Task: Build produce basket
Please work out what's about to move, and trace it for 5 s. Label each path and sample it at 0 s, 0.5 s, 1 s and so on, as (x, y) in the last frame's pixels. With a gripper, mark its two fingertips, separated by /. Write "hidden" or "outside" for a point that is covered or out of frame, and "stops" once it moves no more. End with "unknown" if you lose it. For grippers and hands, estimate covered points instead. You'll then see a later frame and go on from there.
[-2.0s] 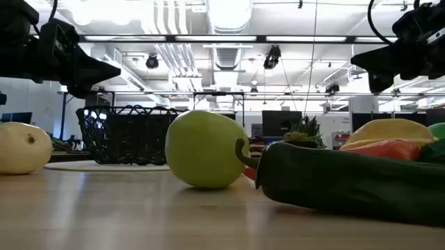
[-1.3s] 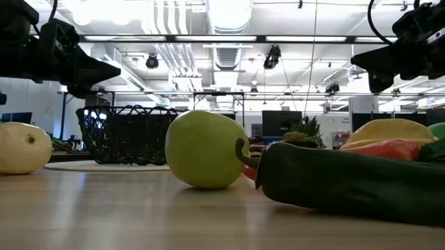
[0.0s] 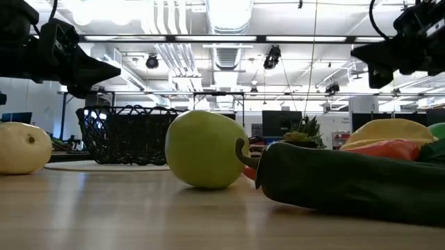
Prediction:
yellow lemon: hidden hidden hidden hidden hidden hidden (332, 145) (270, 142) (208, 140) (168, 139) (160, 143)
robot's right gripper: (345, 75)/(345, 75) (333, 83)/(333, 83) (329, 127)/(329, 127) (354, 128)/(352, 122) (374, 157)/(357, 150) (373, 164)/(363, 159) (311, 144)/(306, 143) (198, 49)/(199, 53) (169, 112)/(172, 113) (170, 135)/(174, 135) (167, 129)/(172, 128)

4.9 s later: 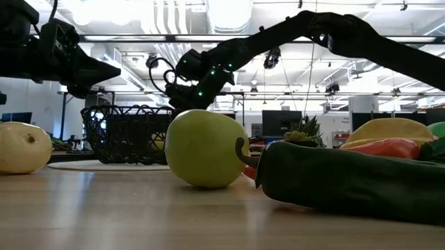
yellow lemon: (162, 142) (152, 147) (150, 147) stops
ridged yellow starfruit: (389, 140) (389, 140) (389, 140) (389, 140) (389, 140) (387, 140) (355, 132) (272, 93) (200, 79) (166, 113) (169, 135)
robot's right gripper: (168, 133)/(173, 133) (168, 81)/(173, 83) (212, 55)/(211, 63) (325, 74)/(332, 88) (352, 114)/(369, 130) (359, 157)/(372, 163) (346, 152)/(347, 152) (289, 108)/(289, 108) (185, 40)/(185, 40) (171, 112)/(171, 112) (169, 122)/(173, 123)

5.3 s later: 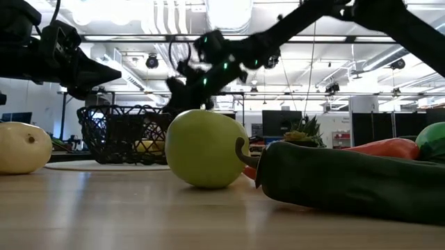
robot's left gripper: (119, 81)/(119, 81) (119, 81)/(119, 81) (119, 82)/(119, 82) (121, 56)/(121, 56) (129, 20)/(129, 20) (105, 55)/(105, 55) outside outside outside outside outside
robot's right gripper: (165, 104)/(172, 105) (202, 71)/(204, 73) (240, 51)/(238, 56) (266, 57)/(264, 62) (244, 87)/(244, 90) (255, 87)/(253, 90) (257, 87)/(254, 89) (257, 88)/(255, 90) (258, 94)/(256, 95) (261, 94)/(259, 96) (268, 92)/(265, 93)

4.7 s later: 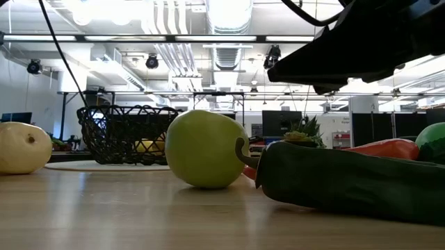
pink peach: hidden hidden (72, 35) (106, 76) (133, 115) (129, 128) (125, 140) stops
orange carrot with green leaves: (362, 158) (362, 158) (362, 158) (362, 158) (362, 158) (362, 158) (362, 158) (362, 158) (362, 158) (342, 159) (331, 159)
robot's left gripper: outside outside (24, 25)/outside (136, 67)/(136, 68) (120, 111)/(121, 114) (124, 118)/(127, 122) (131, 106)/(138, 110) (138, 65)/(146, 61) (143, 48)/(140, 43) (164, 65)/(159, 61) (255, 42)/(257, 43)
robot's right gripper: (265, 93)/(262, 94) (268, 92)/(265, 93) (267, 91)/(265, 92) (269, 89)/(266, 91) (277, 87)/(274, 89) (277, 87)/(274, 89) (279, 88)/(276, 90) (286, 113)/(282, 114) (392, 154)/(371, 153) (435, 215)/(399, 202) (376, 134)/(376, 134)

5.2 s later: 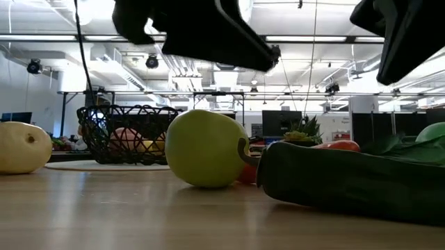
orange carrot with green leaves: (332, 159) (331, 159) (332, 127) (256, 69) (175, 62) (165, 111) hidden hidden hidden hidden hidden
green apple: (207, 149) (193, 148) (172, 148) stops
robot's left gripper: (266, 62)/(262, 71) (296, 134)/(287, 146) (292, 169)/(287, 175) (253, 27)/(255, 26) (160, 80)/(163, 78) (164, 113)/(168, 112) (165, 129)/(173, 129) (166, 105)/(179, 105) (178, 23)/(182, 17) (171, 18)/(162, 3) (183, 80)/(180, 64)
robot's right gripper: (373, 107)/(373, 107) outside outside outside (442, 20)/(442, 20) (435, 12)/(435, 12) (438, 8)/(438, 8) (438, 8)/(438, 8) (411, 56)/(411, 56) (401, 60)/(401, 60) (401, 59)/(401, 59)

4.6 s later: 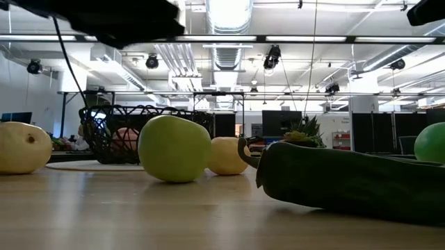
yellow lemon: hidden hidden hidden hidden (149, 148) (149, 148) (146, 148) (140, 147) stops
pink peach: (127, 140) (127, 140) (127, 140) (127, 140) (127, 140) (127, 140) (126, 139) (116, 140) stops
green apple: (175, 149) (175, 148) (176, 148) (177, 128) (172, 60) (150, 110) (155, 136) (159, 140) (156, 144) stops
robot's left gripper: (182, 31)/(176, 16) (183, 92)/(182, 79) (184, 129)/(195, 129) (186, 130)/(194, 128) (173, 40)/(179, 29) (147, 105)/(158, 107) (155, 126)/(167, 126) (155, 116)/(170, 114) (163, 51)/(171, 42) (108, 18)/outside outside

